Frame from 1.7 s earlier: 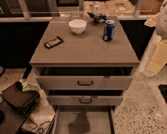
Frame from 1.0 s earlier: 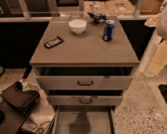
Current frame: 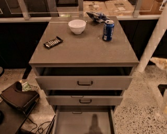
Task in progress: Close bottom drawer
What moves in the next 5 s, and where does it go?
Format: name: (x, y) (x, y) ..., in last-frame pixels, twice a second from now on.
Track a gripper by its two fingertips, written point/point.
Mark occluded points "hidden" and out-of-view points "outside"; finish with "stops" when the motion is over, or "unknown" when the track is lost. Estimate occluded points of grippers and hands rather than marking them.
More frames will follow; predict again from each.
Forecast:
robot gripper with yellow fingers: (150, 60)/(163, 115) (149, 75)/(160, 129) (148, 82)/(157, 133) (144, 88)/(153, 133) (135, 101)/(143, 133) (125, 108)/(133, 133) (120, 111)/(128, 133) (118, 114)/(125, 133) (116, 114)/(124, 133) (115, 115)/(121, 133) (111, 118)/(117, 133)

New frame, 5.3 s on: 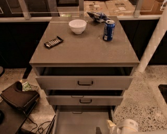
robot gripper with yellow fingers: (108, 120)/(114, 133) (102, 127)/(107, 133) (100, 127)/(106, 133) (99, 127)/(104, 133) (97, 127)/(102, 133) (97, 128)/(101, 133) (97, 133)/(100, 133) (97, 133)/(99, 133) stops

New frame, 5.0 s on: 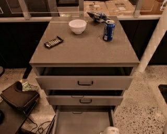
grey drawer with black handle: (84, 123) (84, 122) (84, 122) (84, 121) (84, 120) (84, 119) (84, 118) (84, 116) stops
robot gripper with yellow fingers: (97, 133)/(98, 133) (96, 133)/(98, 133) (96, 133)/(97, 133) (95, 131)/(97, 133) (95, 129)/(96, 132) (94, 126)/(95, 130) (93, 122)/(94, 128) (93, 120)/(94, 125) (92, 118)/(93, 123) stops

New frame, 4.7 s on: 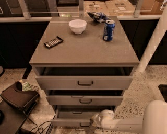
robot gripper with yellow fingers: (92, 118)/(93, 123) (92, 116)/(93, 125) (91, 112)/(95, 129) (92, 110)/(97, 133) (95, 113)/(99, 133) (100, 124)/(103, 133) (102, 131)/(104, 133) (103, 132)/(104, 133) (103, 129)/(104, 132) (103, 127)/(104, 130) (100, 123)/(101, 126)

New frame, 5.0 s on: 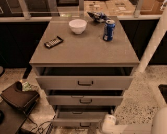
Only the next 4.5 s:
grey drawer with black handle: (84, 114) (84, 114) (84, 113) (84, 111) (85, 110) (85, 108) (85, 107) stops
robot gripper with yellow fingers: (100, 123)/(101, 126) (97, 121)/(98, 124) (96, 120)/(97, 122) (95, 118)/(96, 121) (94, 116)/(94, 119) (92, 114)/(93, 116) (92, 113)/(92, 115) stops

